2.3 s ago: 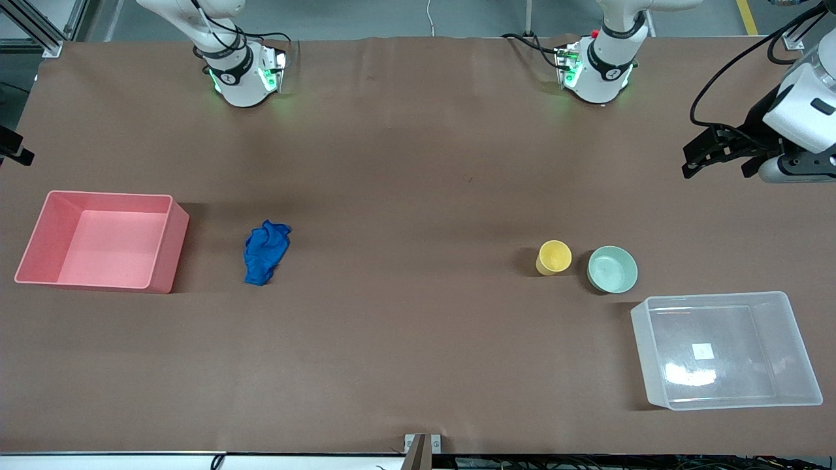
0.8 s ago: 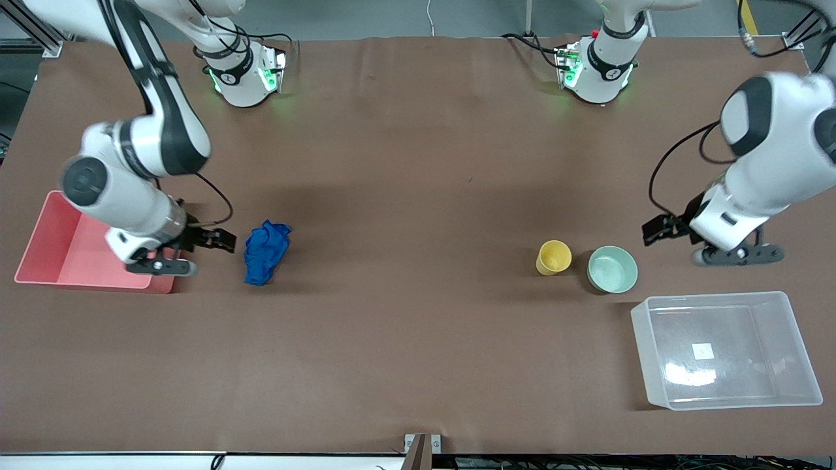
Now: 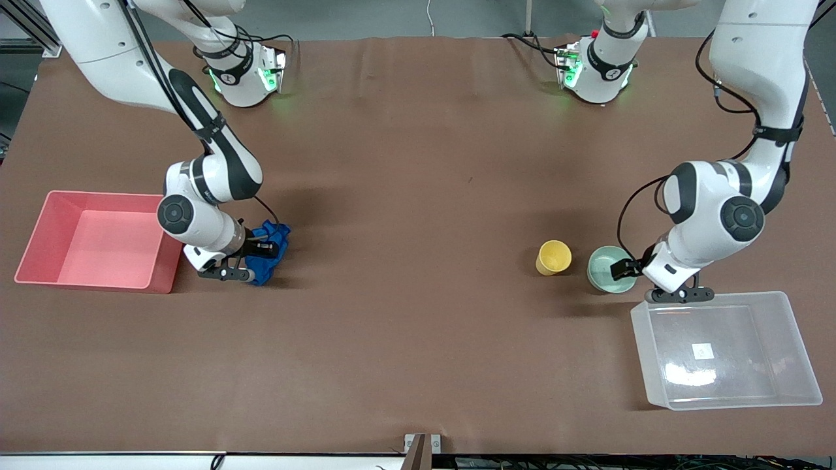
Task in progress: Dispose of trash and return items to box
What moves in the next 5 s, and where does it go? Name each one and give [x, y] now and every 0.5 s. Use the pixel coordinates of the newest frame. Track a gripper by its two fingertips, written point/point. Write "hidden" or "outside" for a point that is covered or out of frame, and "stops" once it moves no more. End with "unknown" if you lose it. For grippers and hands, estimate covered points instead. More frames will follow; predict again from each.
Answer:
blue crumpled cloth: [265, 252] [262, 253] [212, 241] [117, 219] [84, 217] [110, 232] [128, 243] stops
mint green bowl: [611, 269] [611, 269] [607, 275] [614, 281] [640, 298] [673, 326] [695, 347] [692, 349] stops
robot's left gripper: [616, 277]/[650, 276] [607, 280]/[637, 279] [618, 281]/[624, 281] [630, 284]/[632, 284] [681, 298]/[682, 298] [715, 337]/[716, 338] [720, 354]/[722, 354] [711, 353]/[715, 353] [727, 354]/[760, 357] [665, 294]/[707, 299] [584, 253]/[621, 256]
robot's right gripper: [252, 253]/[273, 254] [262, 257]/[264, 257] [221, 243]/[224, 243] [94, 210]/[98, 210] [88, 217]/[91, 216] [112, 236]/[122, 234] [75, 233]/[111, 230] [34, 200]/[81, 207] outside/[32, 161] stops

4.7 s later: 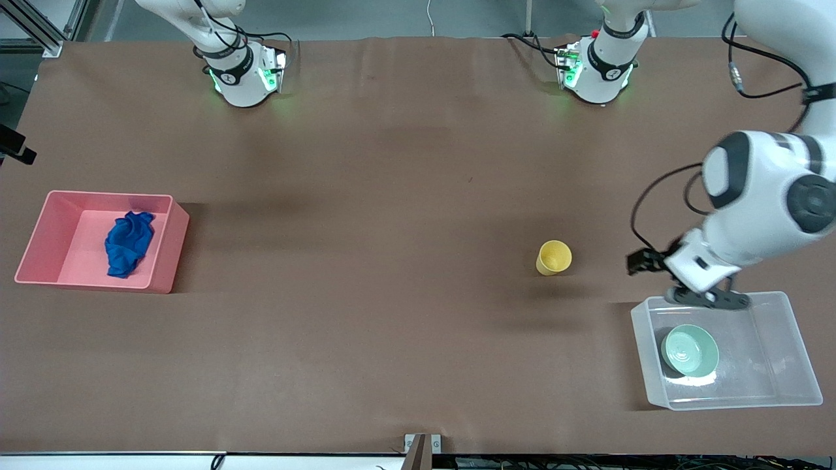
yellow cup: [554, 257] [554, 257] [554, 257] [553, 260] [561, 273] [620, 299] [697, 332] [718, 345] [702, 343] [697, 344] [695, 345]
robot's left gripper: [631, 272]/[671, 277] [571, 250]/[606, 254] [555, 256]/[580, 259] [560, 265]/[564, 265] [571, 278]/[572, 278] [631, 303]/[633, 303] [721, 339]/[722, 339] [731, 352]/[732, 352] [713, 349]/[716, 349] [702, 353]/[731, 357] [712, 325]/[756, 334]

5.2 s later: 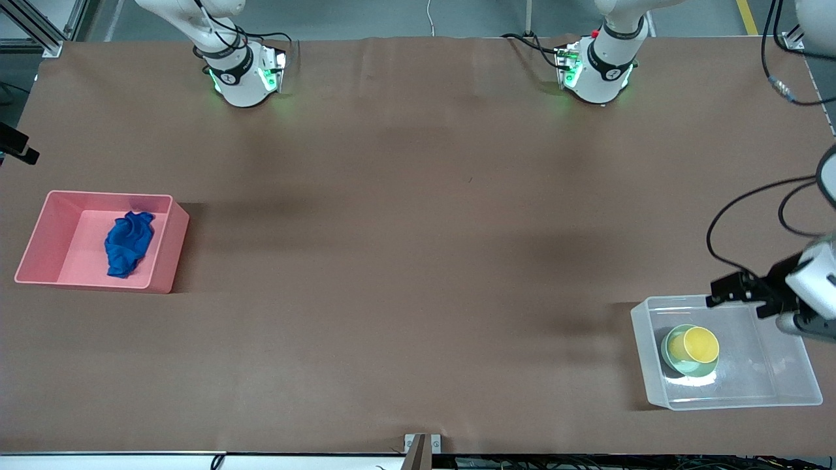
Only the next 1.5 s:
robot's left gripper: [709, 302]/[755, 312] [686, 235]/[736, 245] [693, 211]/[747, 219] [702, 167]/[761, 174]

